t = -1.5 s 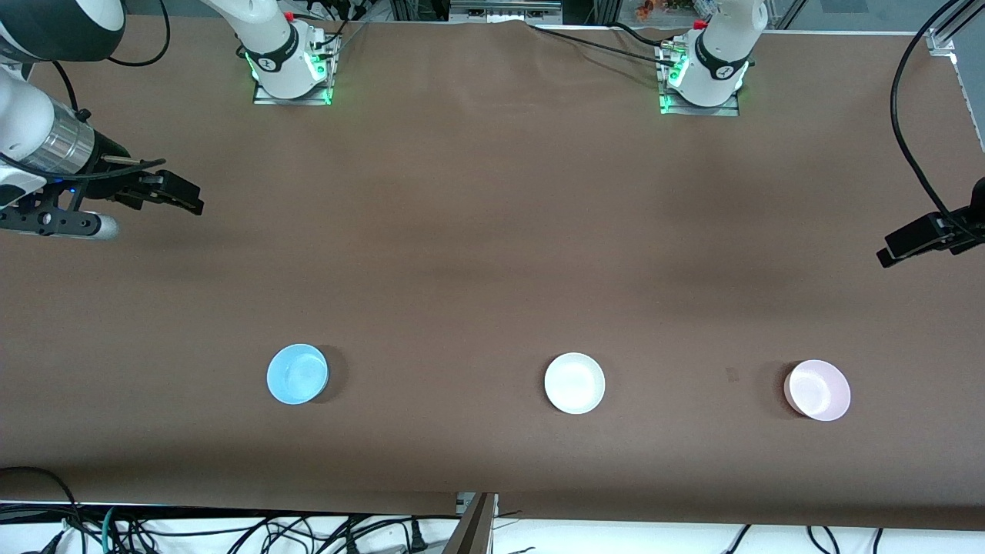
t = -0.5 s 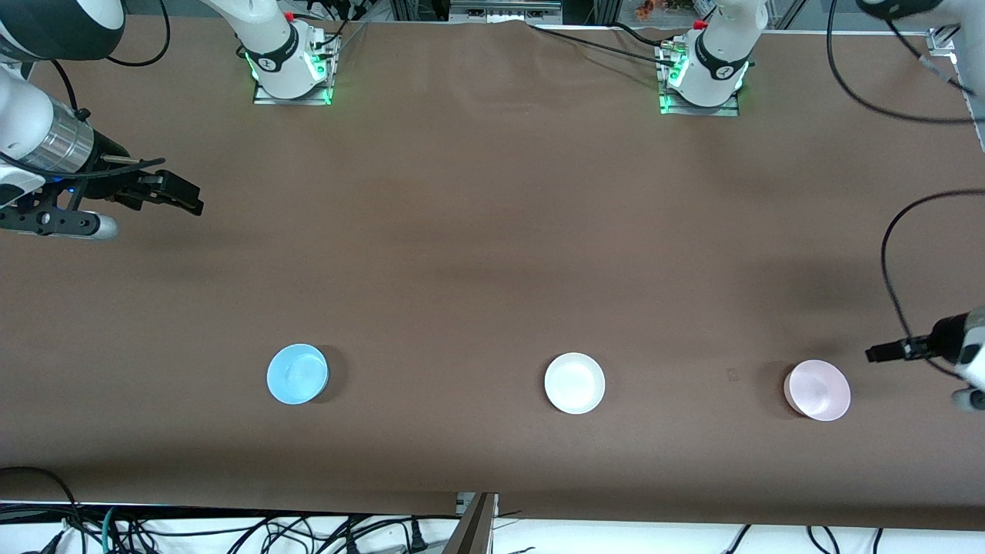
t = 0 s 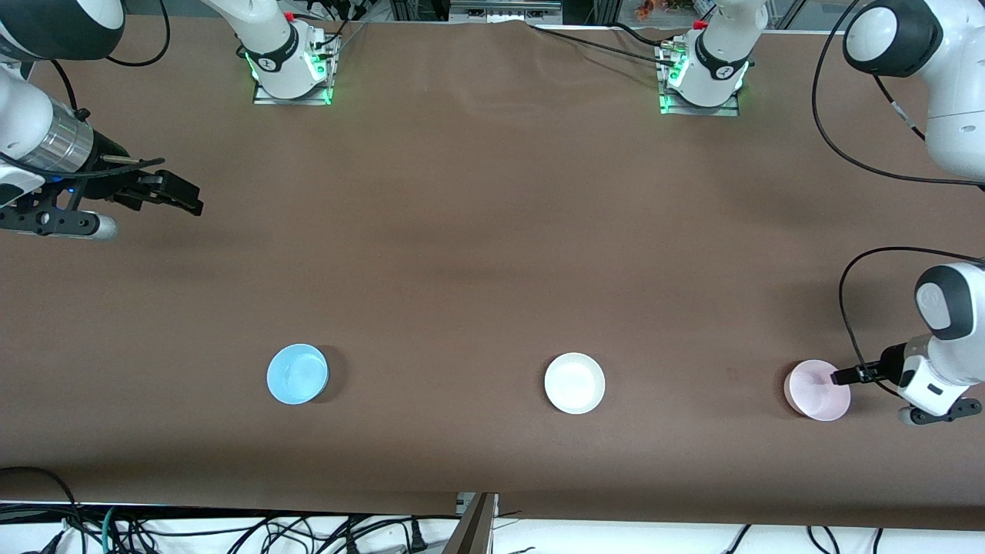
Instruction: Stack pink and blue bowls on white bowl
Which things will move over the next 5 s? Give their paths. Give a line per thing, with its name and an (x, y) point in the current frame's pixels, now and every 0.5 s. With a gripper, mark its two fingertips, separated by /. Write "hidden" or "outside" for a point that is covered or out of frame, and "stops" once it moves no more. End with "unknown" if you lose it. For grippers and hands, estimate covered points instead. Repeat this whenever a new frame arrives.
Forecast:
pink bowl: (817, 389) (814, 386) (811, 384) (773, 391) (685, 392) (626, 389) (587, 382) stops
robot's left gripper: (835, 379)/(875, 371) (831, 379)/(856, 374) (836, 380)/(838, 379) (801, 383)/(802, 383) (711, 378)/(712, 378) (647, 371)/(648, 371) (609, 364)/(610, 363) (606, 371)/(607, 370) (603, 371)/(604, 370) (604, 378)/(615, 368) (650, 385)/(673, 370)
robot's right gripper: (142, 205)/(197, 210) (142, 205)/(197, 210) (142, 205)/(197, 210) (150, 206)/(206, 210) (141, 228)/(198, 231) (144, 243)/(201, 246) (144, 243)/(200, 247) (96, 210)/(157, 214) (68, 195)/(135, 203) (67, 195)/(133, 204) (57, 191)/(125, 201)

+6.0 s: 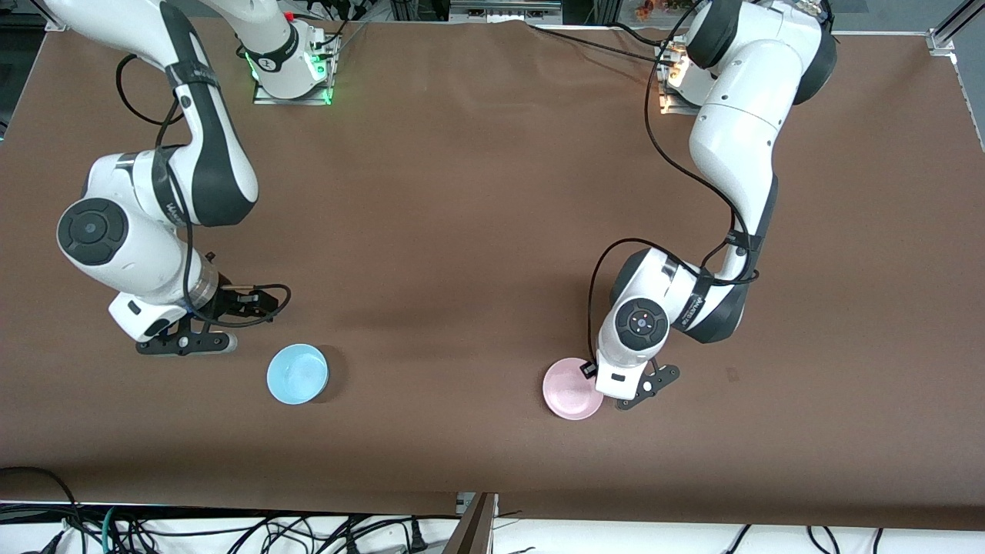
blue bowl: (297, 374) (297, 374) (297, 374) (299, 373) (300, 373) (310, 373) (342, 375) (406, 382) (458, 382) (499, 377) (539, 372)
robot's left gripper: (597, 368)/(619, 355) (625, 383)/(645, 369) (765, 374)/(793, 365) (853, 360)/(906, 351) (848, 359)/(904, 351) (881, 353)/(933, 342) (856, 351)/(916, 344) stops
robot's right gripper: (216, 319)/(267, 317) (217, 359)/(263, 355) (240, 387)/(284, 378) (250, 388)/(281, 382) (263, 386)/(281, 383) (275, 385)/(277, 384) (310, 378)/(311, 378) (380, 376)/(381, 376) (465, 376)/(466, 376) (514, 365)/(514, 365) (529, 360)/(530, 361)

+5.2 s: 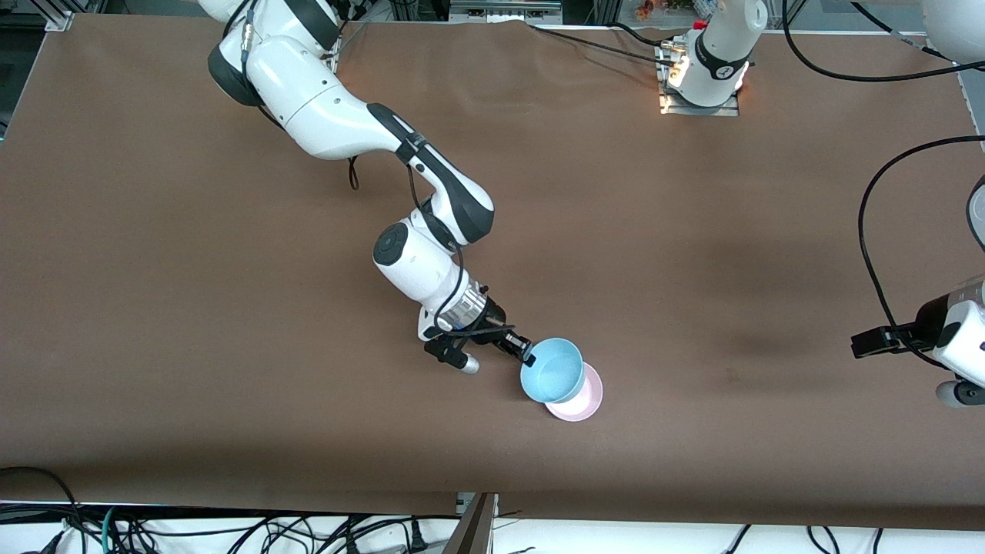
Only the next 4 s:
blue bowl: (552, 371) (565, 371) (557, 384) (559, 383) (560, 382) (561, 382) (566, 385) stops
robot's right gripper: (530, 363)/(531, 363) (544, 364)/(544, 364) (536, 378)/(536, 378) (539, 374)/(540, 374) (539, 374)/(540, 375) (539, 375)/(540, 376) (532, 373)/(546, 378) (531, 378)/(547, 383) (411, 338)/(443, 339)

